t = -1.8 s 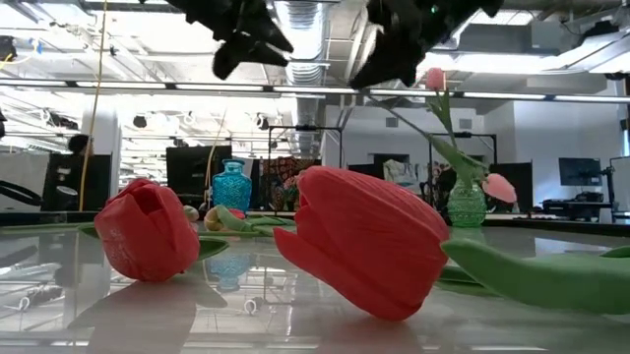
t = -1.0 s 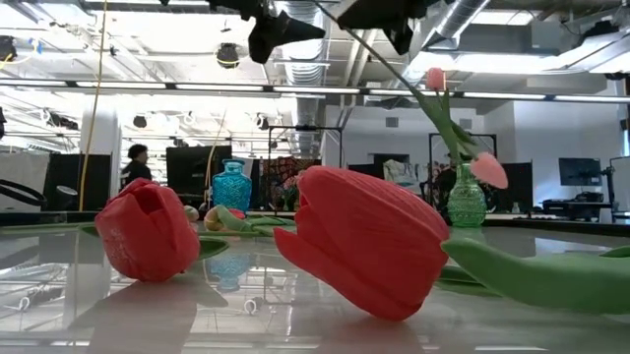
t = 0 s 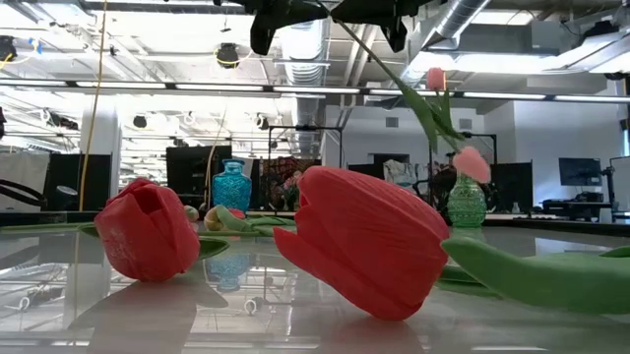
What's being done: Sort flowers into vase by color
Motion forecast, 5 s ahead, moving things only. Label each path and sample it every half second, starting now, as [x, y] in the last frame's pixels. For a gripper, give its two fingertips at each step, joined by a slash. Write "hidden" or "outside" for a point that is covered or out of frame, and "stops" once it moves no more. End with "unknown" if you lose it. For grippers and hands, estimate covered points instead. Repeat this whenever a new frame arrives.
pink tulip: [417, 104] [411, 105] [396, 112] [374, 120] hidden [404, 2] hidden hidden hidden hidden [448, 10]
robot's left gripper: [329, 16]/[333, 2] [330, 13]/[330, 13] [329, 13]/[329, 13] [303, 32]/[303, 32] [301, 3]/[301, 3] outside outside outside [300, 6]/outside [273, 80]/[281, 53] [287, 63]/[292, 36]
robot's right gripper: [337, 19]/[337, 19] [336, 16]/[337, 22] [336, 11]/[337, 25] outside [345, 4]/outside outside outside outside outside outside [419, 3]/[420, 3]

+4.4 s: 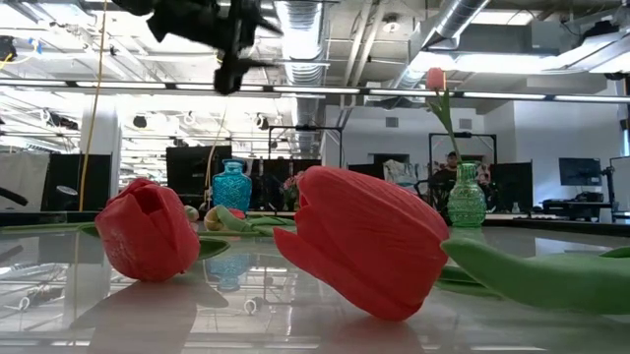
pink tulip: hidden hidden [461, 22] [465, 53] [464, 67] [464, 72] [464, 80] [457, 87] [464, 89] [473, 102] [475, 122]
robot's left gripper: [281, 65]/[287, 37] [285, 64]/[291, 36] [290, 60]/[296, 31] stops
robot's right gripper: outside outside [455, 52]/[455, 52] [464, 79]/[464, 79] [461, 98]/[461, 98] [462, 99]/[462, 99] [464, 105]/[464, 105] [456, 113]/[456, 113] [463, 119]/[464, 119] [466, 132]/[466, 132] [465, 134]/[472, 136]

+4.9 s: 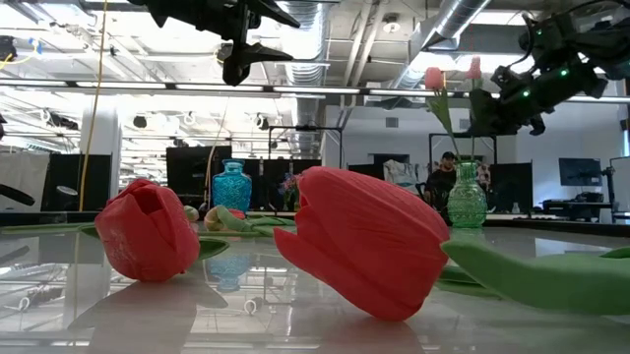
pink tulip: [474, 122] [483, 122] [492, 122] stops
robot's left gripper: [293, 58]/[300, 30] [293, 57]/[300, 28] [294, 55]/[299, 26] [295, 45]/[297, 14] [286, 53]/[285, 22] [284, 45]/[288, 15] [288, 40]/outside [318, 117]/[322, 89] [327, 132]/[330, 115] [328, 196]/[332, 187] [309, 242]/[318, 241]
robot's right gripper: [465, 133]/[470, 135] [463, 134]/[477, 137] [477, 127]/[491, 132] [483, 119]/[497, 129] [469, 97]/[482, 116] [469, 68]/[467, 96] [477, 25]/[456, 64] [472, 27]/[458, 69] [486, 20]/[477, 56] [504, 40]/[494, 71] [511, 52]/[501, 80]

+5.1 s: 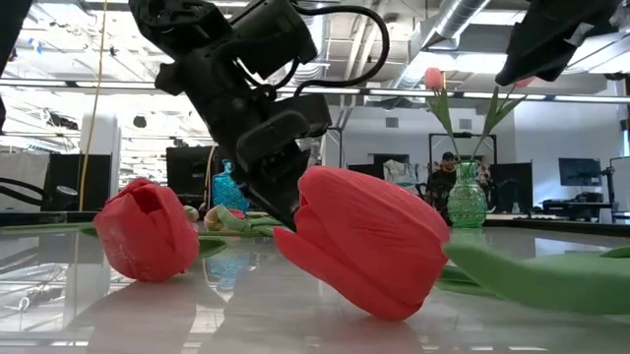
pale green-white flower: hidden hidden [362, 155] [359, 88] hidden hidden hidden hidden [288, 2] [289, 3] [295, 4]
yellowish flower bud with stem: [246, 223] [246, 223] [263, 183] [260, 155] [238, 180] [234, 237] stops
robot's left gripper: [305, 242]/[314, 244] [291, 250]/[293, 252] [353, 138]/[353, 138] [376, 33]/[376, 33] outside outside outside outside outside outside outside
robot's right gripper: [512, 53]/[502, 81] [517, 52]/[506, 81] [517, 52]/[506, 81] [517, 51]/[505, 80] [517, 51]/[505, 80] [516, 51]/[504, 80] [477, 28]/[470, 59] outside outside outside outside/[314, 1]

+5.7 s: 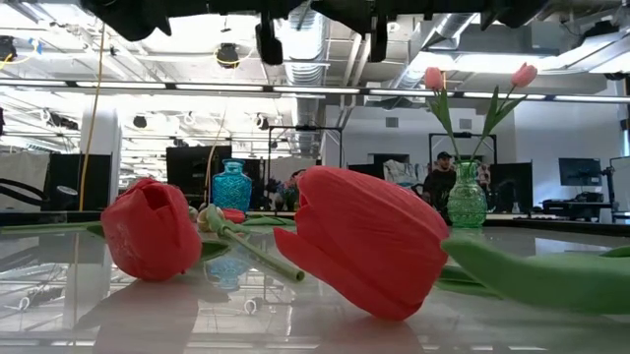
pale green-white flower: [307, 5] [308, 4] [309, 10] [320, 8] [331, 6] [339, 8] [316, 23] [270, 50] [249, 79] [240, 85] [232, 103]
robot's left gripper: outside outside outside outside outside outside [335, 18]/[335, 18] [275, 62]/[275, 62] [249, 86]/[249, 86] [244, 88]/[244, 88] [234, 108]/[234, 108]
robot's right gripper: outside/[314, 5] outside outside outside/[333, 2] outside/[334, 1] outside/[333, 0] [345, 20]/[347, 60] [340, 51]/[348, 78] [342, 66]/[353, 87] stops

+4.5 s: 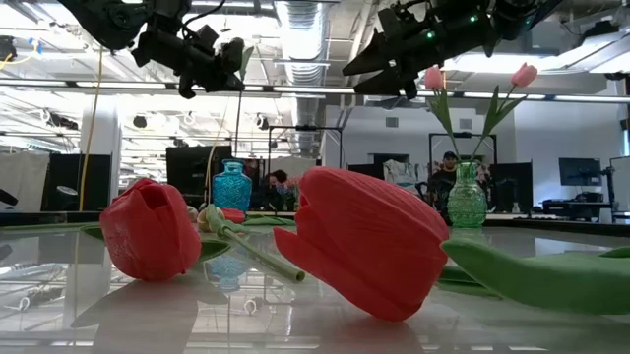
pale green-white flower: [240, 85] [232, 103] [233, 127] [237, 138] [237, 138] [234, 144] stops
robot's left gripper: [244, 88]/[244, 88] [234, 108]/[234, 108] [243, 137]/[243, 137] [246, 146]/[246, 146] [238, 137]/[243, 134] [238, 148]/[245, 144] [223, 146]/[230, 144] [164, 168]/[173, 166] [125, 200]/[136, 200] [123, 219]/[132, 222] [120, 228]/[127, 229]

